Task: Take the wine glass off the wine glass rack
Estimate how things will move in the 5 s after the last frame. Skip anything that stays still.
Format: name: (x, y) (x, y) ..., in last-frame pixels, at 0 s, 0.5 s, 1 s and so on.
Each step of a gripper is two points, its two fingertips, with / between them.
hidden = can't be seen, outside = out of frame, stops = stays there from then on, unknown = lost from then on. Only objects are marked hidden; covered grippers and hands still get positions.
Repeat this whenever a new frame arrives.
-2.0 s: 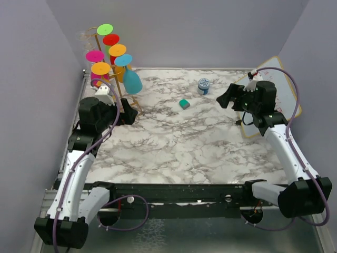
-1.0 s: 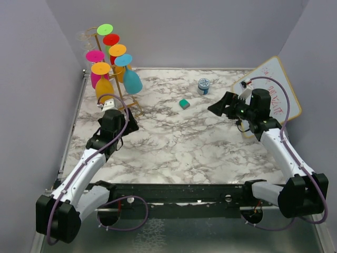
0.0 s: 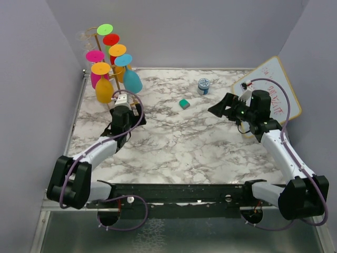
gold wire wine glass rack: (110, 76) (110, 76) (110, 76) (110, 76) (110, 76) (110, 77) (114, 81) (120, 88) (125, 94) (127, 96) (128, 96)
blue wine glass: (130, 76) (130, 76) (131, 75) (131, 75) (131, 76) (130, 77) (134, 83) (139, 92) (143, 101) (144, 103) (144, 103)
orange wine glass: (123, 66) (123, 66) (123, 66) (123, 65) (123, 66) (122, 67) (127, 73) (133, 81) (138, 89) (139, 91) (140, 91)
robot's left gripper: (127, 117)/(144, 114) (135, 117)/(147, 114) (137, 111)/(149, 110) (138, 111)/(147, 110) (141, 113)/(143, 112) (142, 113)/(142, 113) (145, 120)/(145, 120) (150, 130)/(150, 130) (152, 137)/(152, 137) (148, 141)/(155, 141) (145, 147)/(154, 146)
robot's right gripper: (210, 109)/(222, 112) (210, 110)/(222, 114) (210, 112)/(223, 116) (210, 113)/(222, 118) (210, 115)/(223, 121) (211, 116)/(224, 122) (212, 116)/(225, 122) (212, 116)/(226, 122) (210, 115)/(223, 120) (205, 110)/(213, 115) (201, 105)/(208, 111)

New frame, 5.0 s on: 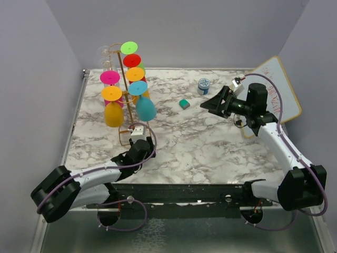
blue wine glass: (144, 103) (144, 103) (144, 103) (143, 103) (140, 103) (140, 98) (142, 97) (143, 97) (144, 97) (147, 96) (150, 93)
orange wine glass: (140, 91) (140, 91) (140, 91) (140, 91) (138, 89) (133, 83) (132, 84) (132, 85) (133, 86) (134, 86) (134, 88)
robot's left gripper: (145, 147)/(154, 146) (149, 151)/(158, 151) (144, 151)/(161, 153) stops
robot's right gripper: (201, 105)/(208, 110) (175, 102)/(182, 105) (148, 89)/(154, 91) (141, 87)/(146, 89) (142, 87)/(144, 88) (143, 86)/(143, 86) (144, 86)/(144, 87) (145, 87)/(145, 87) (147, 86)/(148, 86) (152, 85)/(152, 85) (154, 81)/(154, 81)

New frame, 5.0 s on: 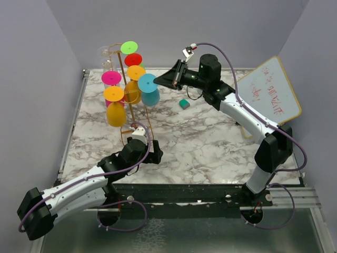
blue wine glass: (150, 93) (157, 94) (171, 93) (191, 103) (192, 119) (185, 127) (181, 127) (178, 127) (178, 132) (183, 143) (185, 147)
orange wine glass: (134, 88) (138, 90) (143, 89) stops
robot's left gripper: (145, 150)/(162, 153) (148, 147)/(165, 151) (149, 143)/(166, 147) (162, 134)/(176, 139) (173, 127)/(184, 132) (180, 130)/(185, 133) (181, 132)/(182, 132) (182, 134)/(183, 134) (181, 145)/(181, 145) (178, 161)/(178, 161) (177, 167)/(177, 167)
robot's right gripper: (154, 81)/(154, 81) (164, 83)/(164, 83) (173, 84)/(173, 84) (195, 103)/(195, 103) (194, 125)/(194, 125) (191, 129)/(191, 129) (190, 131)/(190, 131) (189, 132)/(189, 131) (189, 129)/(192, 120) (193, 127)/(193, 121) (195, 132)/(192, 127)

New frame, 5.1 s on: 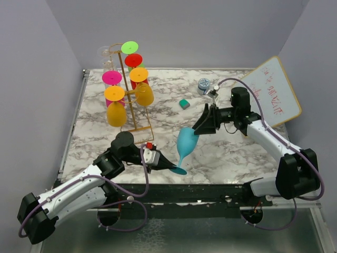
blue wine glass: (185, 147) (187, 148) (189, 147) (188, 148) (188, 145) (187, 142) (209, 118) (215, 106) (206, 101) (203, 98) (202, 96)
robot's left gripper: (177, 168)/(177, 168) (178, 168)/(178, 168) (177, 169)/(177, 169) (175, 170)/(175, 170) (174, 165)/(173, 172) (171, 151)/(171, 169) (167, 135)/(178, 150) (170, 143)/(181, 154) (164, 142)/(175, 155) (164, 143)/(175, 157) (166, 143)/(175, 158)
robot's right gripper: (195, 132)/(192, 128) (197, 132)/(194, 130) (195, 135)/(193, 134) (192, 136)/(192, 136) (191, 136)/(191, 136) (189, 131)/(189, 131) (208, 108)/(208, 108) (213, 94)/(213, 94) (201, 91)/(201, 91) (197, 88)/(197, 88) (194, 88)/(197, 87)

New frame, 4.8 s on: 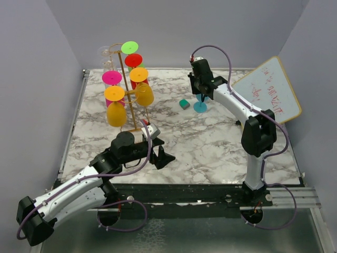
robot's right gripper: (195, 89)/(197, 89) (186, 80)/(202, 76) (173, 81)/(187, 80) (159, 74)/(164, 76) (146, 68)/(149, 70) (144, 72)/(145, 73) (144, 73)/(145, 74) (143, 73)/(144, 74) (143, 74)/(144, 74) (143, 74)/(143, 74) (145, 71)/(145, 71)

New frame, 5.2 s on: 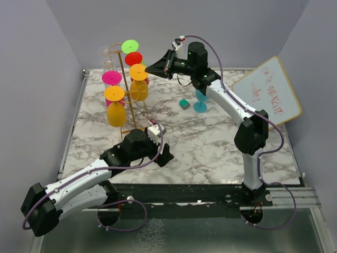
orange wine glass: (139, 85) (142, 85) (143, 86) (149, 83) (158, 84) (175, 83) (192, 96) (195, 118) (190, 127) (188, 126) (184, 121)
robot's left gripper: (161, 145)/(174, 157) (161, 144)/(174, 156) (161, 145)/(174, 157) (161, 145)/(174, 157) (162, 143)/(174, 154) (165, 138)/(178, 150) (172, 133)/(183, 144) (173, 126)/(183, 135) (183, 128)/(188, 132) (188, 130)/(189, 131) (187, 131)/(187, 131)
robot's right gripper: (146, 70)/(146, 70) (149, 70)/(149, 70) (151, 70)/(151, 70) (155, 69)/(155, 69) (166, 71)/(166, 71) (188, 67)/(188, 67) (202, 95)/(202, 95) (202, 122)/(202, 122) (199, 126)/(199, 126) stops

